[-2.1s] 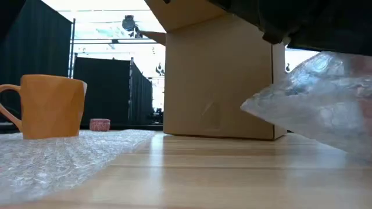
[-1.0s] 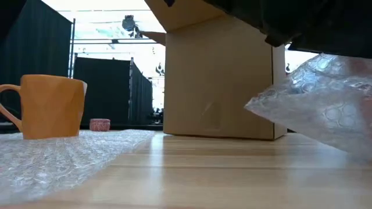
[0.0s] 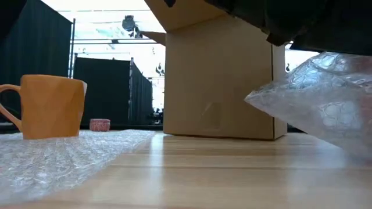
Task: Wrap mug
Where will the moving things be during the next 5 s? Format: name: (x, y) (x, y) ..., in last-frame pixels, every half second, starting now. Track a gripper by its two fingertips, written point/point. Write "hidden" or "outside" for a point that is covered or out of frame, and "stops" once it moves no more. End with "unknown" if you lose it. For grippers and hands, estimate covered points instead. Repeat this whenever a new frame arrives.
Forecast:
bubble-wrapped pink item: (331, 103) (331, 103) (331, 103) (334, 97) (336, 92) (339, 90) (341, 93) (341, 93) (344, 93) (347, 92) (348, 92)

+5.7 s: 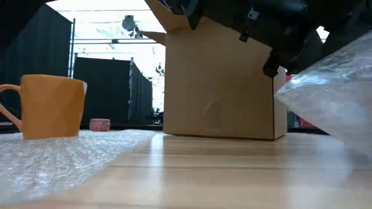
bubble-wrapped pink item: (348, 92) (352, 94) (359, 96) (354, 93) (347, 84) hidden hidden hidden hidden hidden hidden
cardboard box: (225, 71) (225, 71) (225, 71) (225, 71) (225, 71) (225, 71) (225, 71) (225, 71) (223, 69) (217, 66) (213, 70)
left gripper: (365, 77)/(371, 71) (365, 77)/(371, 72) (366, 78)/(371, 72) (361, 76)/(370, 69) (344, 68)/(368, 57) (271, 72)/(297, 62) outside outside outside outside outside

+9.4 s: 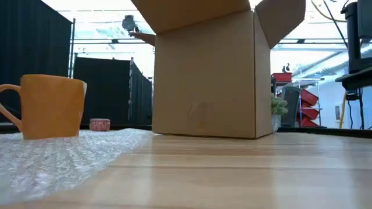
bubble wrap sheet: (52, 156) (53, 153) (53, 150) (52, 111) (58, 90) (63, 84) (63, 130) (63, 142) (63, 143) (63, 144) (61, 126)
right gripper: outside outside (266, 28)/(275, 40) (230, 34)/(238, 45) (127, 17)/(153, 33) outside (70, 33)/(93, 36) (74, 62)/(95, 64) (65, 125)/(91, 123) (62, 128)/(85, 126) (68, 86)/(78, 88)

